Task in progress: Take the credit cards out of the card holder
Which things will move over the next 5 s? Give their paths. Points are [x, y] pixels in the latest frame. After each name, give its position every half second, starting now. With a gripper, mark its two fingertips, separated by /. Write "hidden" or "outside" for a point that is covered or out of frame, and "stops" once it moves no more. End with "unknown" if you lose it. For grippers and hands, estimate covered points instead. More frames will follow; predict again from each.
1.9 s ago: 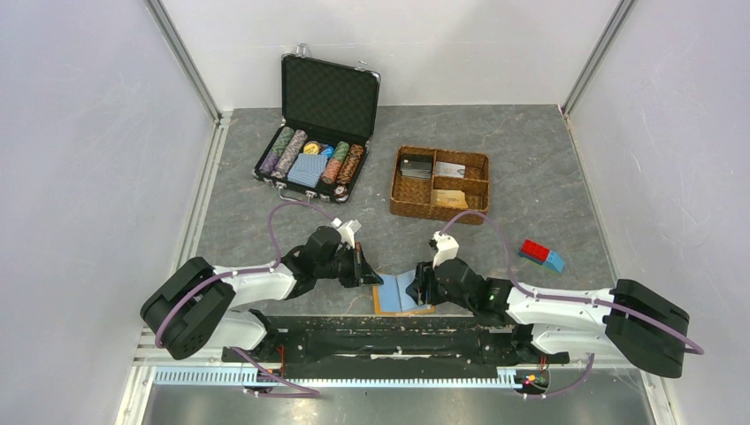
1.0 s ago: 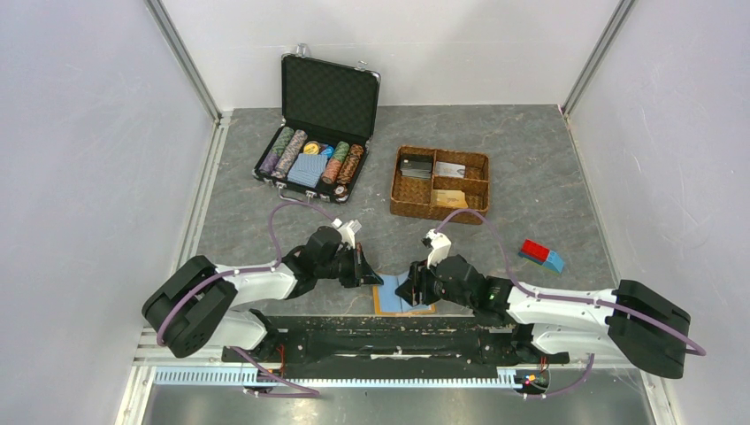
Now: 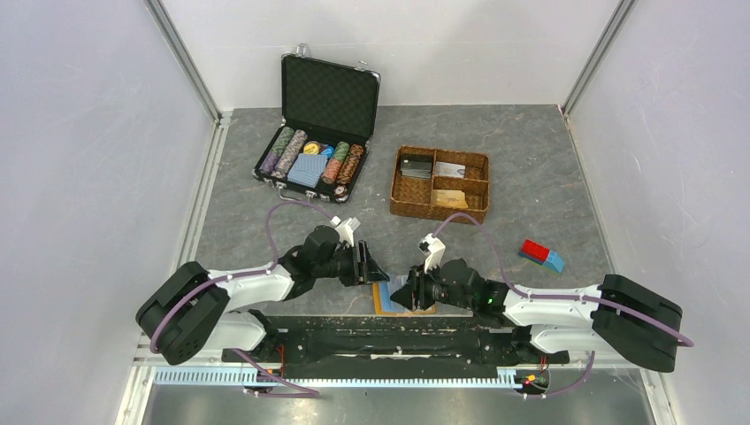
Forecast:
robot's left gripper: [377, 280]/[388, 278] [374, 283]/[387, 280] [375, 285]/[387, 282] [387, 285]/[388, 285] [391, 285]/[391, 285] [394, 285]/[394, 285] [395, 285]/[395, 285] [395, 281]/[395, 281] stops
robot's right gripper: [391, 295]/[398, 292] [392, 295]/[398, 291] [393, 296]/[400, 292] [397, 288]/[403, 285] [405, 296]/[410, 293] [403, 293]/[407, 289] [406, 292]/[412, 289] [405, 285]/[406, 284] stops

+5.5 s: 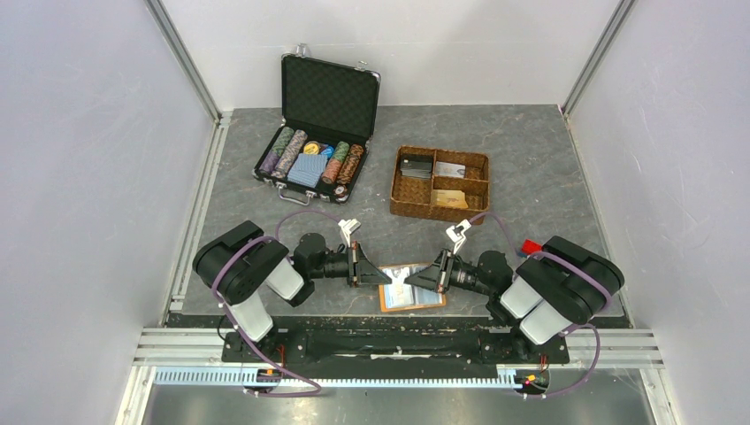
first white credit card: [398, 288] [400, 287] [408, 280] [419, 273] [428, 274] [428, 273] [425, 266] [423, 258] [411, 271] [400, 293] [398, 301]
robot's left gripper: [391, 280]/[391, 280] [390, 279]/[390, 279] [387, 275]/[387, 275] [386, 280]/[386, 280] [380, 282]/[385, 278] [361, 257]/[376, 252] [388, 265]/[402, 266] [414, 261]/[419, 262] [405, 275]/[405, 275] [392, 298]/[392, 298] [389, 305]/[389, 305]
robot's right gripper: [405, 280]/[405, 280] [406, 277]/[406, 277] [411, 267]/[411, 267] [422, 252]/[422, 252] [433, 266]/[433, 266] [430, 264]/[430, 264] [429, 248]/[429, 248] [431, 244]/[431, 244] [422, 259]/[425, 255] [417, 269]/[418, 260] [407, 288]/[406, 282]

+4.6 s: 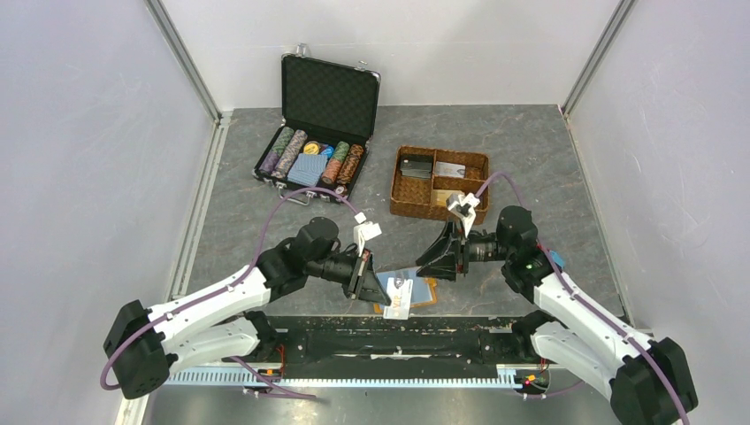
first white credit card: [398, 298] [397, 302] [397, 295] [406, 260] [440, 196] [471, 158] [462, 163] [449, 166] stops
robot's left gripper: [390, 301]/[390, 301] [389, 305]/[389, 305] [386, 301]/[390, 305] [354, 261]/[377, 276] [326, 248]/[354, 260] [319, 246]/[348, 257] stops
robot's right gripper: [416, 273]/[415, 264] [407, 288]/[406, 284] [406, 284]/[406, 284] [417, 250]/[417, 250] [456, 190]/[456, 190] [487, 160]/[487, 160] [474, 167]/[474, 167] [461, 166]/[461, 166] [460, 164]/[460, 164] [458, 160]/[459, 161] [454, 153]/[457, 158]

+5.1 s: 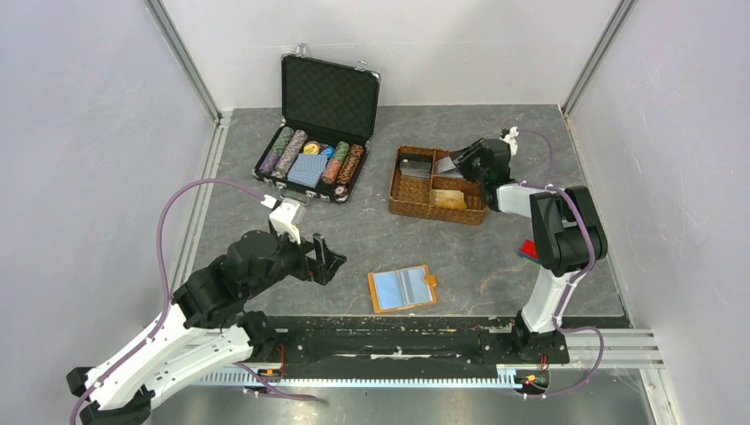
robot's left gripper: [316, 245]/[345, 256] [316, 245]/[345, 256] [316, 245]/[345, 255] [315, 244]/[344, 255] [316, 245]/[346, 256] [331, 261]/[360, 268] [349, 279]/[375, 282] [365, 283]/[385, 284] [370, 284]/[387, 285] [371, 286]/[386, 287] [376, 290]/[383, 290]
robot's right gripper: [454, 154]/[458, 159] [453, 156]/[459, 161] [455, 155]/[463, 161] [455, 156]/[463, 161] [460, 153]/[472, 157] [439, 200]/[451, 200] [412, 283]/[421, 280] [409, 289]/[419, 285] [413, 286]/[424, 283] stops

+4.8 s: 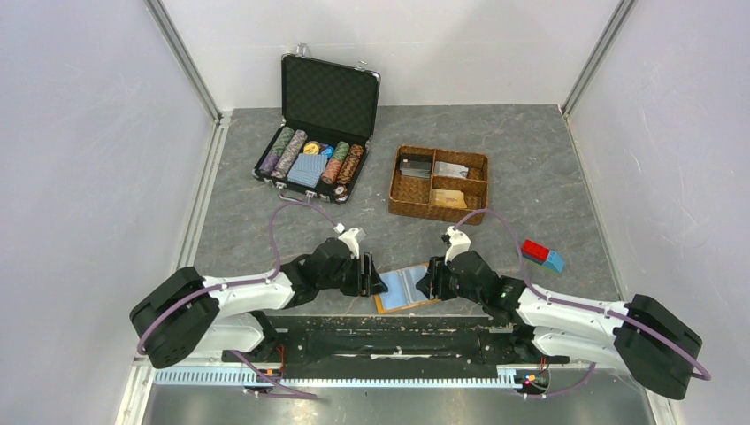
robot's left gripper: [372, 287]/[386, 288] [381, 290]/[382, 290] [381, 289]/[384, 290] [375, 284]/[391, 285] [382, 287]/[388, 287] [389, 289]/[394, 289] stops
robot's right gripper: [417, 284]/[428, 282] [414, 285]/[424, 283] [400, 292]/[408, 289] [400, 293]/[408, 288] [417, 285]/[429, 281] stops

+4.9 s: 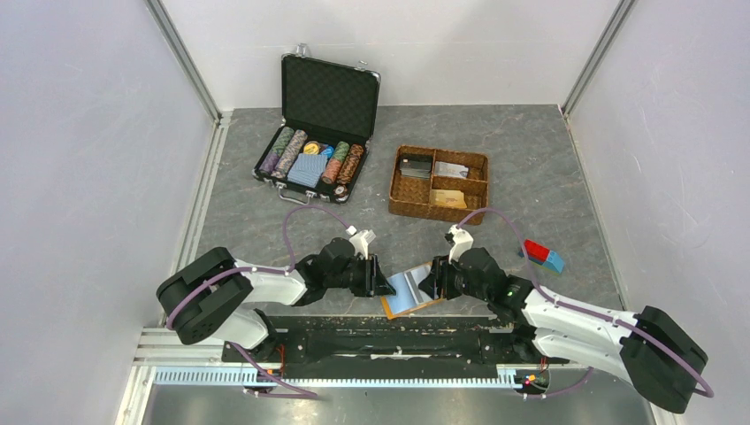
second white credit card: [421, 284] [418, 283] [414, 284] [401, 291] [400, 292] [403, 292] [403, 292] [403, 291] [405, 290] [414, 285] [422, 277]
robot's left gripper: [389, 291]/[395, 292] [389, 291]/[395, 292] [386, 291]/[394, 291] [372, 277]/[384, 277] [383, 284]/[385, 284] [388, 291]/[388, 291] [390, 291]/[390, 291] [390, 291]/[390, 291] [390, 291]/[391, 292] [393, 290]/[394, 290] [393, 290]/[397, 290]
robot's right gripper: [419, 286]/[430, 282] [415, 282]/[425, 278] [406, 287]/[413, 282] [401, 292]/[408, 287] [409, 284]/[413, 282] [409, 282]/[412, 281] [408, 284]/[411, 283] [410, 288]/[411, 288] [413, 288]/[413, 288] [424, 282]/[424, 282] [431, 270]/[431, 270]

